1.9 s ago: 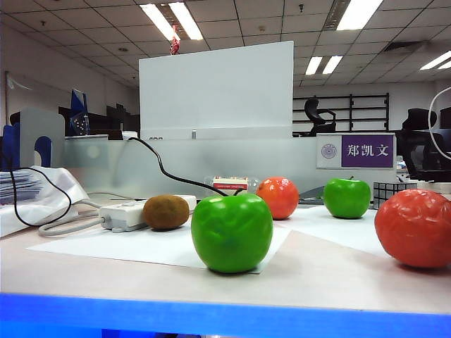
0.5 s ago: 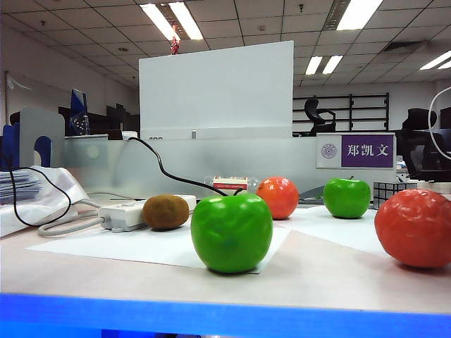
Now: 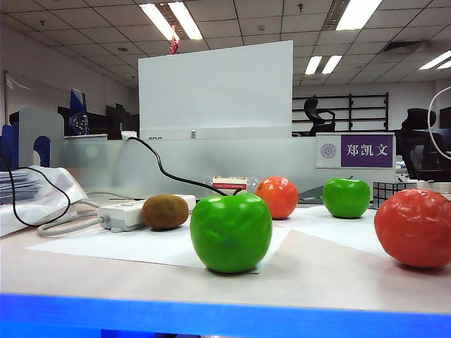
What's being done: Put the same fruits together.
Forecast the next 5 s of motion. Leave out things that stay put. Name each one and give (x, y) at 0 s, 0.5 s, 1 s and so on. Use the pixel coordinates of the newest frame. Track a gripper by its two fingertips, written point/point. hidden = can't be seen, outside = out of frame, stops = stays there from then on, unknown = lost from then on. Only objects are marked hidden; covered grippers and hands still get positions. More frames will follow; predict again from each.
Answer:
green apple: (232, 233) (232, 233) (232, 233) (235, 233) (248, 227) (269, 226) (273, 227) (289, 217) (323, 172) (332, 158) (340, 170)
white paper sheet: (178, 242) (178, 242) (178, 242) (178, 242) (181, 241) (184, 239) stops
robot's left gripper: outside (55, 94)/(89, 49) (169, 179)/(197, 190) (197, 206)/(229, 230) (222, 207)/(257, 229) (244, 224)/(281, 245) (245, 237)/(283, 256) (268, 225)/(309, 244) (287, 202)/(323, 212) (296, 141)/(328, 147) (321, 172)/(352, 179)
robot's right gripper: outside outside outside outside outside/(449, 53) (415, 25)/outside (419, 28)/outside (419, 20)/outside (420, 16)/outside (432, 28)/outside (438, 49)/outside

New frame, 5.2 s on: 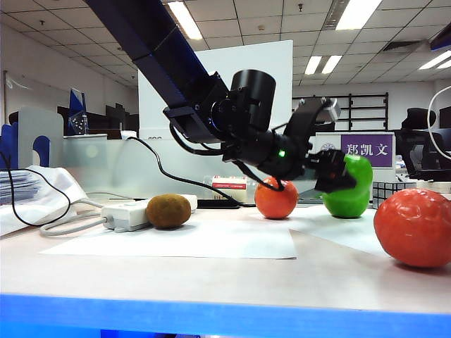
green apple: (347, 177) (349, 199) (338, 204) (320, 206) stops
orange-red fruit: (276, 198) (276, 198) (276, 198) (276, 198) (276, 198) (276, 198) (276, 198) (276, 198) (276, 198) (272, 198) (266, 199)
robot's left gripper: (326, 178)/(356, 185) (326, 197)/(357, 207) (323, 173)/(362, 181) (309, 117)/(347, 121) outside outside outside outside outside outside outside
robot's right gripper: (436, 42)/outside (433, 11)/outside (426, 6)/outside (411, 35)/outside (382, 30)/(425, 103) (290, 46)/(331, 93) (300, 51)/(334, 74) (283, 138)/(315, 151) (272, 156)/(303, 165) (260, 177)/(290, 182) (250, 185)/(280, 189)

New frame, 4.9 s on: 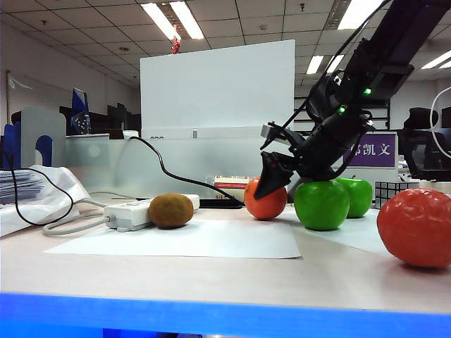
orange-red fruit: (266, 199) (268, 199) (268, 199) (266, 134) (263, 85) (313, 164) (330, 180) (335, 198) (330, 194) (328, 223) (344, 217)
robot's right gripper: (255, 198)/(285, 201) (247, 191)/(276, 194) (249, 199)/(278, 202) (248, 160)/(271, 166) (248, 83)/(269, 103) (288, 162)/(319, 174) (303, 178)/(339, 187) (303, 192)/(340, 203) (300, 188)/(337, 200) (299, 189)/(344, 202) (293, 151)/(337, 166)

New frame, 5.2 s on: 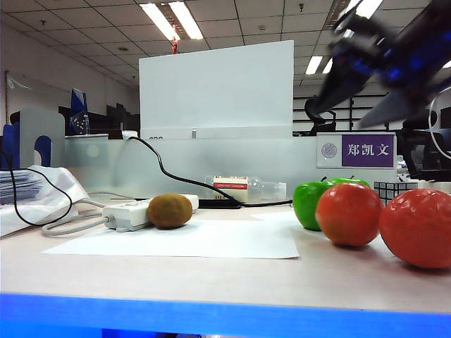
robot's right gripper: (321, 109)/(365, 124) outside outside (435, 157)/outside (424, 183)/outside (433, 195)/outside (432, 207)/outside (423, 219)/outside (433, 215)/outside (435, 212)/outside (391, 117)/(423, 127)

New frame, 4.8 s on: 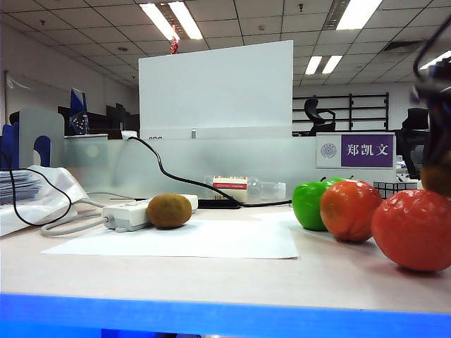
brown kiwi: (442, 175) (342, 88) (265, 134) (219, 161) (207, 184) (203, 200) (200, 210) (200, 215) stops
robot's left gripper: outside outside outside (91, 9)/outside (88, 9)/outside (85, 9)/outside (85, 9)/outside (85, 9)/outside (85, 9)/outside outside outside
robot's right gripper: (429, 164)/outside (327, 67)/(353, 80) (242, 135)/(267, 147) (205, 144)/(227, 154) (193, 180)/(215, 188) (191, 191)/(213, 199) (181, 187)/(220, 200) (177, 182)/(217, 199) (218, 92)/(257, 111) outside outside

